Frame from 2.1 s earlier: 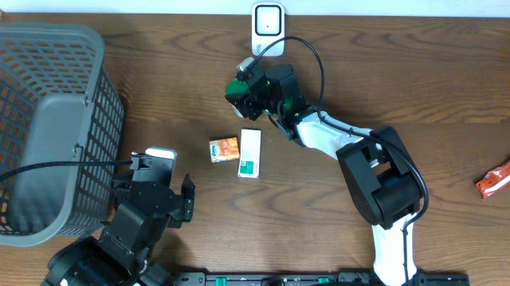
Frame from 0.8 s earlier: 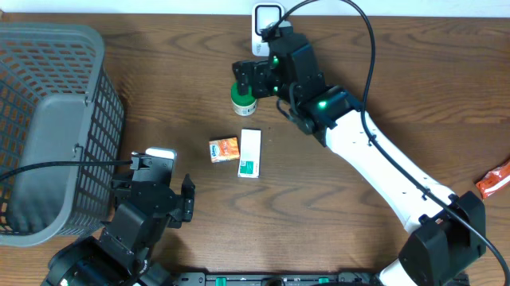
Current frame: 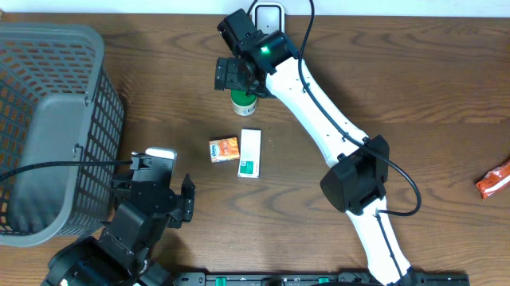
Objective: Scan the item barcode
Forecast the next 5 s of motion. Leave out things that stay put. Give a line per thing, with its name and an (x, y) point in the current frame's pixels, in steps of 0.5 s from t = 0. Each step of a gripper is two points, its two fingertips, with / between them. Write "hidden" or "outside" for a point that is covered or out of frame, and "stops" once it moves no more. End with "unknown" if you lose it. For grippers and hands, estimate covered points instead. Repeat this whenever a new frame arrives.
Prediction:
white jar with green lid: (244, 98) (244, 98) (244, 98) (252, 102) (262, 106) (272, 110) stops
robot's right gripper: (223, 81)/(261, 88) (223, 87)/(259, 94) (227, 97)/(260, 105) (238, 104)/(258, 107) (277, 115)/(299, 117) (265, 115)/(288, 115) (257, 114)/(290, 112) (255, 108)/(295, 105) (375, 79)/(446, 69) outside (332, 36)/(397, 21)

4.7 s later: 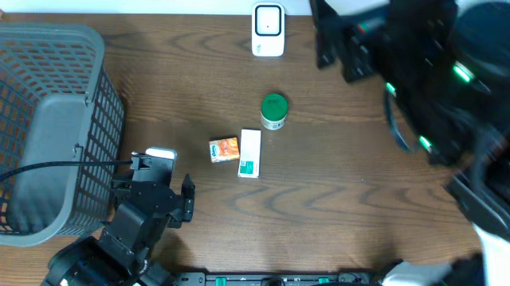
robot's right gripper: (313, 1)/outside (310, 32)/(364, 20) (280, 79)/(321, 81) (270, 85)/(310, 88) (259, 90)/(297, 93) (258, 101)/(294, 104) (257, 113)/(292, 115) (262, 116)/(291, 116) (259, 116)/(292, 114) (262, 118)/(286, 116) (265, 122)/(288, 120)

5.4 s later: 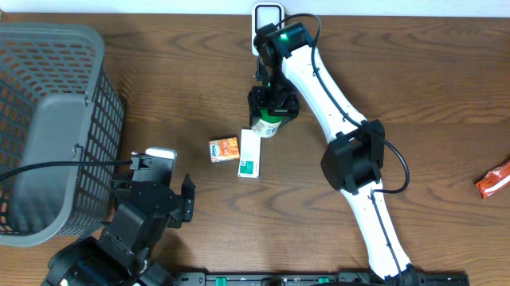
white jar with green lid: (269, 119) (281, 70) hidden hidden hidden hidden (388, 43) (452, 78) (488, 123) (498, 140) (500, 142)
robot's right gripper: (253, 125)/(276, 125) (265, 65)/(286, 67) (252, 10)/(275, 5) outside outside (260, 10)/(281, 7) (331, 15)/(360, 13) (452, 69)/(478, 79) (483, 122)/(508, 140) outside (394, 3)/(434, 22)

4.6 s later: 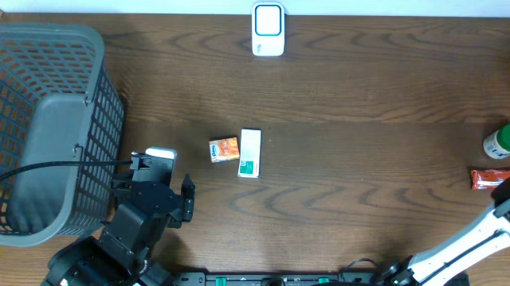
white and green box: (249, 153) (249, 153) (249, 153) (249, 153) (249, 153) (249, 153) (259, 152) (265, 151) stops
robot's right gripper: outside (335, 26)/(376, 36) (234, 115)/(272, 117) (232, 130)/(269, 132) (232, 136)/(267, 139) (239, 140)/(263, 143) (247, 146)/(262, 139) (244, 153)/(266, 130) (236, 136)/(264, 111) (257, 123)/(289, 102) (447, 119)/outside

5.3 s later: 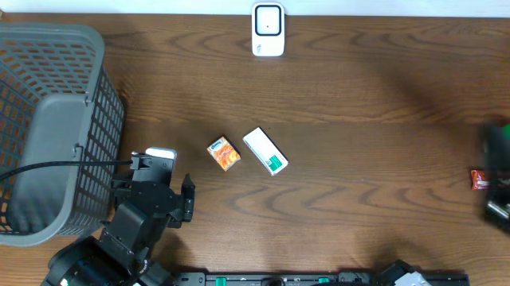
white and green box: (265, 151) (265, 151) (265, 151) (265, 151) (265, 151) (267, 155) (269, 177) (271, 194) stops
robot's right gripper: (458, 108)/outside (297, 102)/(338, 81) (246, 128)/(279, 110) (256, 153)/(285, 137) (257, 167)/(285, 151) (265, 158)/(278, 150) (267, 181)/(280, 170) (268, 194)/(294, 170) (270, 216)/(296, 192) (268, 204)/(293, 183) (268, 210)/(293, 188)

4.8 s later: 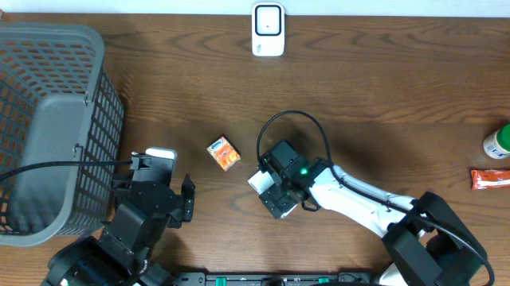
white and green box: (272, 193) (271, 197) (270, 202) (263, 202) (259, 172) (263, 130) hidden hidden (285, 29) (306, 32) (359, 52)
robot's right gripper: (269, 206)/(295, 185) (269, 210)/(286, 196) (274, 213)/(282, 206) (266, 217)/(273, 212) (261, 211)/(264, 206) (262, 141)/(270, 134) (301, 78)/(312, 73) (303, 26)/(312, 20) (290, 30)/(295, 22) (306, 36)/(308, 27) (407, 92)/(417, 85)

